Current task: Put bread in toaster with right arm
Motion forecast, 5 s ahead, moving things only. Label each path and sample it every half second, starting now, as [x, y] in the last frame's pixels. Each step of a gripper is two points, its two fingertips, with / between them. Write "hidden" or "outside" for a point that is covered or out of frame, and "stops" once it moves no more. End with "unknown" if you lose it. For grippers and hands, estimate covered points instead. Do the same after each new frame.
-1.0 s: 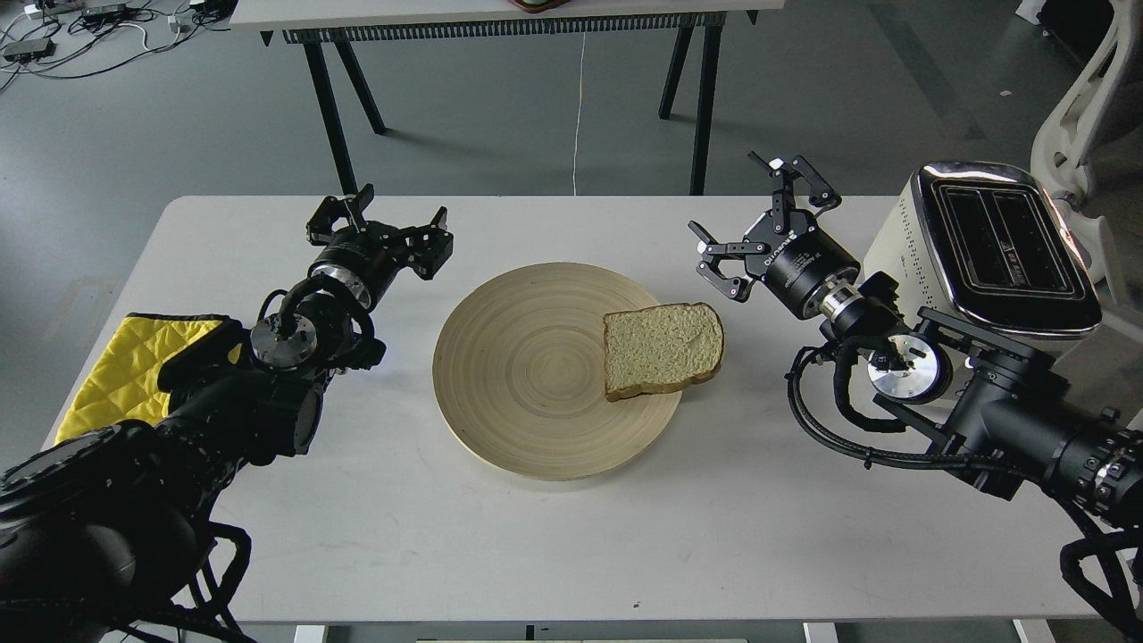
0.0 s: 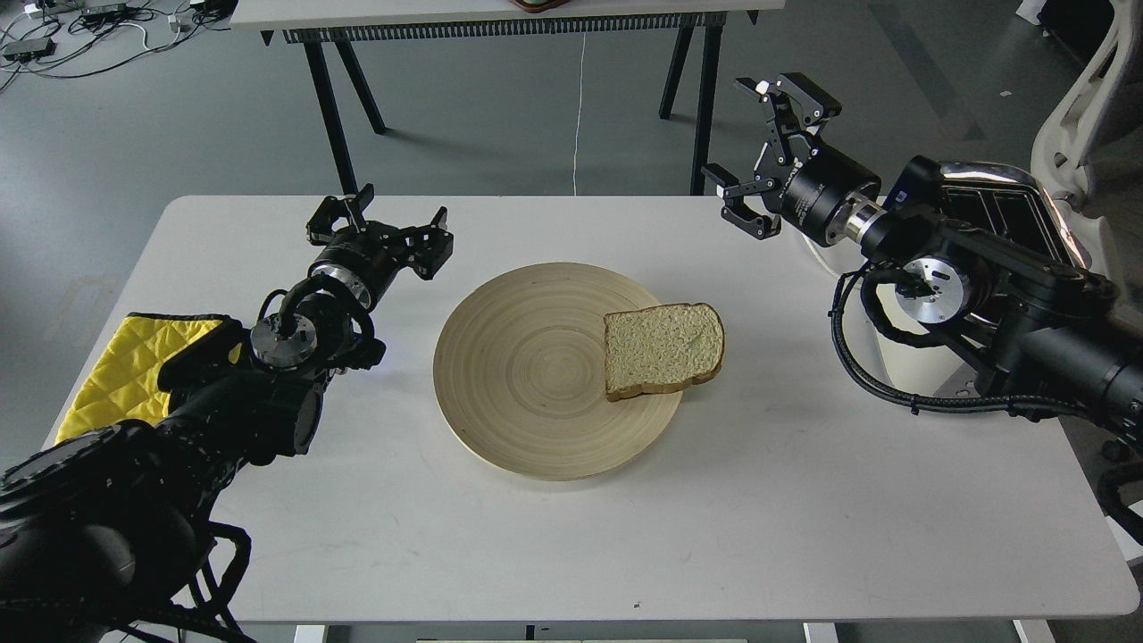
slice of bread: [663, 350] [663, 350] [663, 350] [663, 350] [663, 350] [662, 341] [670, 275] [802, 149] [1045, 86] [1076, 137] [1056, 162]
robot's right gripper: [738, 88]/[708, 166] [736, 178]/[753, 234] [713, 259]/[740, 305] [702, 295]/[729, 332] [693, 311]/[714, 339] [695, 325]/[701, 333] [696, 283]/[696, 283] [875, 59]/[875, 59] [1117, 39]/[1117, 39] [1125, 99]/[1125, 100] [1101, 119]/[1101, 119]

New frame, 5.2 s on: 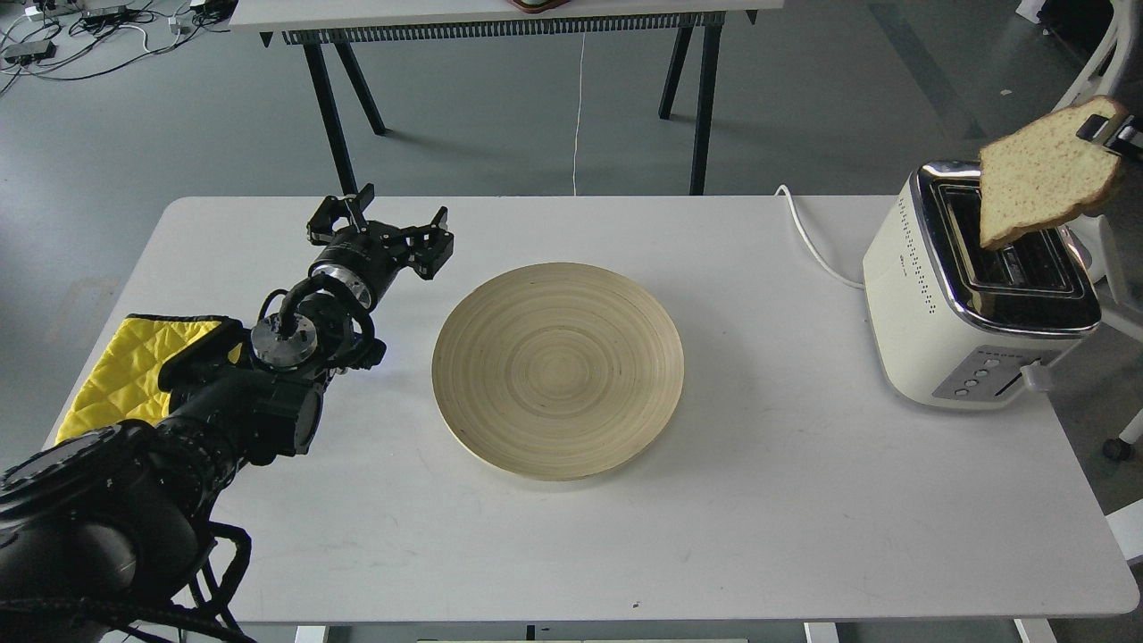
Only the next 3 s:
slice of bread: [1048, 171] [1031, 193] [1023, 215] [1012, 228] [987, 232] stops
robot's right gripper: [1089, 134]/[1089, 134] [1071, 154]/[1071, 154] [1061, 186]/[1061, 186] [1024, 195]/[1056, 211] [981, 173]/[1036, 210] [906, 19]/[891, 112] [808, 91]/[750, 165]

